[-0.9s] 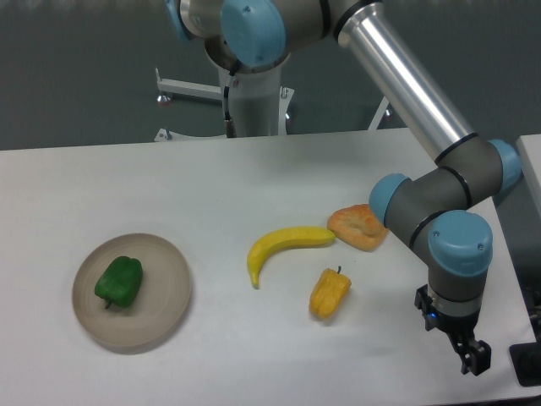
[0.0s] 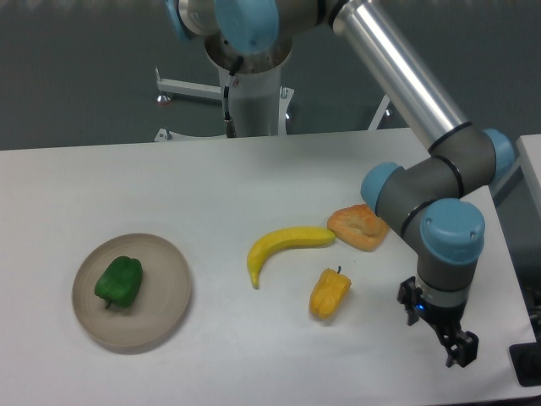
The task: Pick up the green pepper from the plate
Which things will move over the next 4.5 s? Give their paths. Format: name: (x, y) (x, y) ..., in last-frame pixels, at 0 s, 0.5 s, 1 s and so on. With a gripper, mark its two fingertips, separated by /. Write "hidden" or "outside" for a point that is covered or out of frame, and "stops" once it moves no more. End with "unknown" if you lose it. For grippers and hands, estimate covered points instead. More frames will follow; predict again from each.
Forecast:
green pepper: (119, 282) (119, 282) (119, 282) (119, 282) (119, 282) (119, 282) (124, 283) (138, 288) (152, 292) (245, 290)
gripper: (455, 365)/(418, 325) (391, 329)/(346, 301) (289, 288)/(241, 272) (201, 280)/(155, 266) (155, 278)/(110, 264) (144, 278)/(100, 263) (141, 280)/(100, 265) (129, 279)/(111, 272) (148, 286)/(130, 279) (261, 288)/(244, 280)

